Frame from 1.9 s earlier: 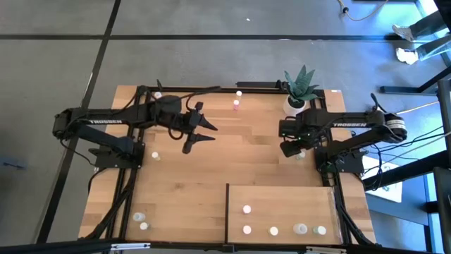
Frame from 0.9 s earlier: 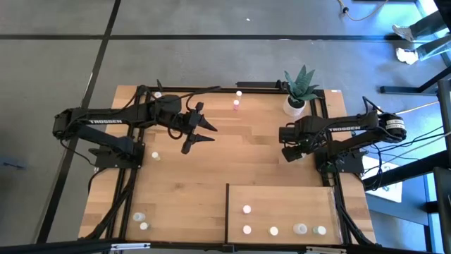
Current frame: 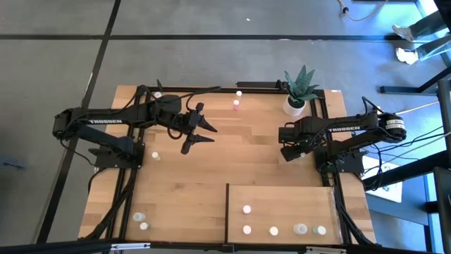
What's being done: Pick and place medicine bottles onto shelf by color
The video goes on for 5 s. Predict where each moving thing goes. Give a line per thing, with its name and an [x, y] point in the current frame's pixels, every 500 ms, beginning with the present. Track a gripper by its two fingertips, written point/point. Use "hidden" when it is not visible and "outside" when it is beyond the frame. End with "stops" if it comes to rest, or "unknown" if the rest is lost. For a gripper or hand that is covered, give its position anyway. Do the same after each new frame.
green bottle with white cap: [300, 155] [300, 155] [300, 155] hidden hidden hidden [309, 186] [312, 197] [315, 211] hidden hidden
robot's left gripper: [217, 133]/[215, 141] [217, 133]/[214, 141] [217, 133]/[214, 141] [217, 133]/[214, 142] [217, 133]/[214, 142] [217, 134]/[214, 142] [218, 142]/[216, 151] [223, 148]/[220, 157] [225, 153]/[222, 162] stops
robot's right gripper: [298, 155]/[306, 152] [299, 159]/[307, 156] [298, 158]/[306, 155] [300, 157]/[304, 155] [297, 152]/[301, 149] [297, 160]/[299, 155] [309, 181]/[309, 175] [319, 201]/[318, 195] [320, 214]/[319, 207] [321, 210]/[319, 203] [320, 209]/[319, 202]

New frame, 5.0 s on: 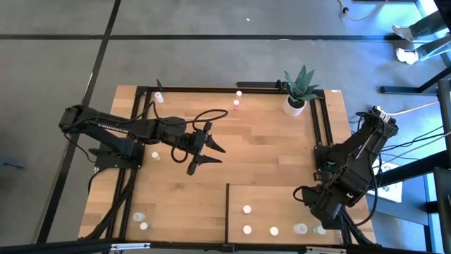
robot's left gripper: [225, 153]/[222, 162] [225, 156]/[221, 164] [225, 156]/[221, 164] [225, 156]/[221, 164] [225, 156]/[221, 164] [224, 156]/[221, 164] [222, 151]/[219, 159] [206, 148]/[206, 156] [181, 153]/[184, 159] [165, 155]/[172, 158] [155, 157]/[162, 159]
robot's right gripper: [320, 209]/[319, 202] [320, 209]/[319, 202] [320, 209]/[319, 202] [318, 210]/[317, 200] [323, 213]/[321, 203] [326, 212]/[324, 203] [325, 204]/[324, 195] [302, 178]/[302, 168] [293, 165]/[294, 155] [285, 161]/[285, 150] [278, 163]/[277, 152]

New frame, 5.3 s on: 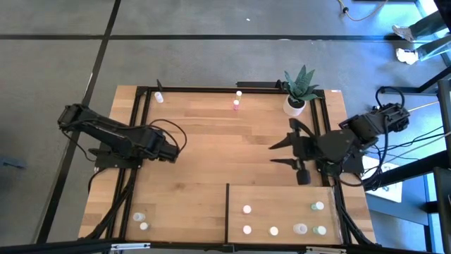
robot's right gripper: [271, 160]/[269, 149] [266, 160]/[264, 149] [263, 155]/[261, 145] [262, 155]/[261, 145] [262, 155]/[261, 145] [262, 155]/[261, 145] [262, 155]/[261, 145] [262, 155]/[261, 145] [262, 155]/[261, 145] [266, 163]/[262, 154] [270, 172]/[265, 163]

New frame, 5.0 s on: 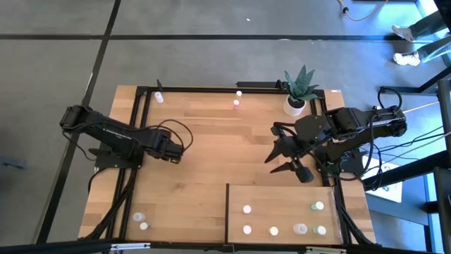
robot's left gripper: [160, 153]/[165, 154] [173, 149]/[176, 153] [190, 147]/[191, 152] [216, 140]/[217, 145] [231, 143]/[231, 147] [233, 146]/[233, 150] [232, 145]/[233, 150] [232, 145]/[232, 149] [230, 146]/[231, 150] [230, 145]/[231, 152] [229, 142]/[230, 150]
robot's right gripper: [270, 172]/[265, 163] [270, 172]/[265, 163] [270, 172]/[265, 163] [267, 161]/[264, 151] [270, 144]/[271, 135] stops

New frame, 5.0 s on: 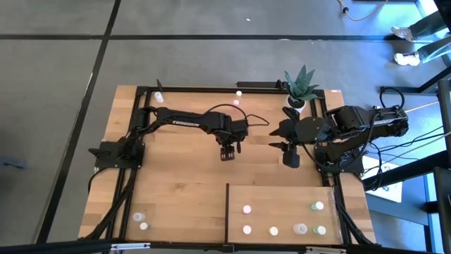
robot's left gripper: [229, 142]/[230, 150] [228, 133]/[230, 142] [223, 125]/[224, 136] [218, 132]/[220, 142] [213, 128]/[216, 139] [210, 129]/[212, 140] stops
robot's right gripper: [269, 144]/[270, 135] [269, 144]/[270, 135] [269, 144]/[270, 135] [264, 144]/[265, 134] [259, 147]/[259, 134] [241, 151]/[241, 138] [232, 155]/[230, 144] [230, 153]/[229, 142] stops

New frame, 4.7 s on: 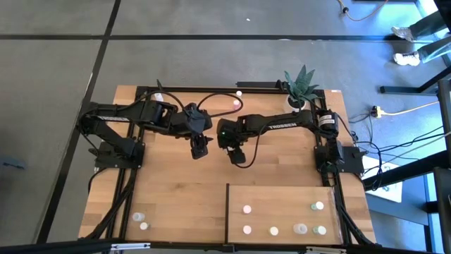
robot's left gripper: [210, 128]/[213, 139] [210, 128]/[213, 139] [210, 128]/[213, 139] [209, 128]/[213, 139] [209, 128]/[212, 139] [210, 128]/[212, 139] [211, 144]/[211, 156] [212, 144]/[211, 157] [212, 144]/[211, 157] [212, 145]/[211, 157] [215, 151]/[213, 163]
robot's right gripper: [229, 154]/[227, 144] [230, 151]/[229, 143] [229, 151]/[229, 145] [230, 149]/[230, 143] [244, 145]/[245, 140] [256, 154]/[255, 147] [269, 187]/[265, 181] [274, 208]/[271, 201] stops

